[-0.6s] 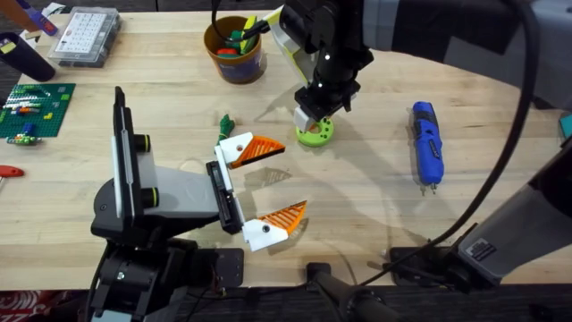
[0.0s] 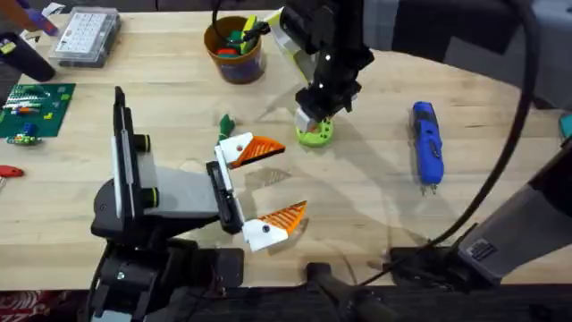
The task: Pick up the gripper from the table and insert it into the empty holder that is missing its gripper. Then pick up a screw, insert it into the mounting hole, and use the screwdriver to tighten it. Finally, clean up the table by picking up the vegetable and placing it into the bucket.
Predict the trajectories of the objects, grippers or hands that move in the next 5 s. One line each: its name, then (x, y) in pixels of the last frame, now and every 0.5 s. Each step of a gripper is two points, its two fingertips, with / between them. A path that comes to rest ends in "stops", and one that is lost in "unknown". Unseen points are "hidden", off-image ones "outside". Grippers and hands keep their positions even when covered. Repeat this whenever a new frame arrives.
robot's right gripper: (312, 127)/(325, 117) (321, 120)/(334, 111) (328, 109)/(343, 100) (325, 115)/(339, 106) (322, 116)/(336, 109) (321, 117)/(335, 111) (319, 118)/(334, 112) (320, 122)/(334, 116) (319, 122)/(333, 117) (321, 122)/(330, 118) (323, 121)/(328, 119)

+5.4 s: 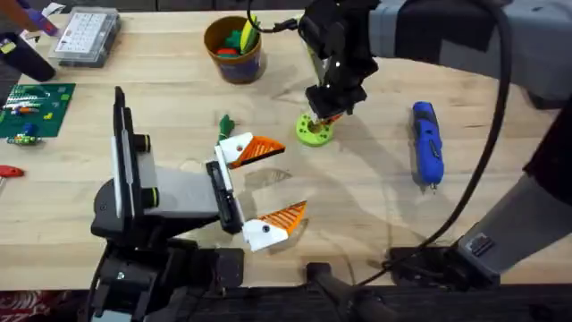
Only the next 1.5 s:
robot's right gripper: (324, 121)/(326, 120) (325, 120)/(325, 120) (326, 121)/(326, 121) (332, 108)/(332, 108)

